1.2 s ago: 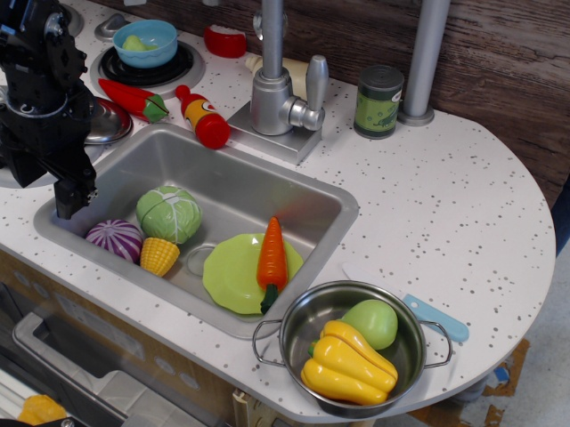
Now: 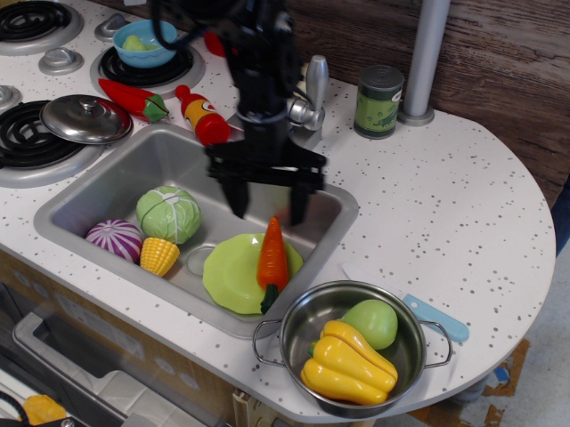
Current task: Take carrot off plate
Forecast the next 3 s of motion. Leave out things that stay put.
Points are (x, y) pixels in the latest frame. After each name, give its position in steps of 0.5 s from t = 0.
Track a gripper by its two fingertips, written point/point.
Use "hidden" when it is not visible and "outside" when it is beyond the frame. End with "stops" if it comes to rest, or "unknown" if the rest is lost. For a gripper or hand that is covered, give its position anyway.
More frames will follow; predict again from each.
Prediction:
orange toy carrot: (272, 264) (269, 271) (267, 277) (262, 262) (280, 223) (332, 182) (360, 187)
black robot gripper: (240, 217)/(297, 223) (245, 240)/(293, 244) (250, 262)/(290, 265) (248, 252)/(285, 256) (266, 211)/(304, 219) (318, 168)/(356, 179) (346, 174)/(384, 183)

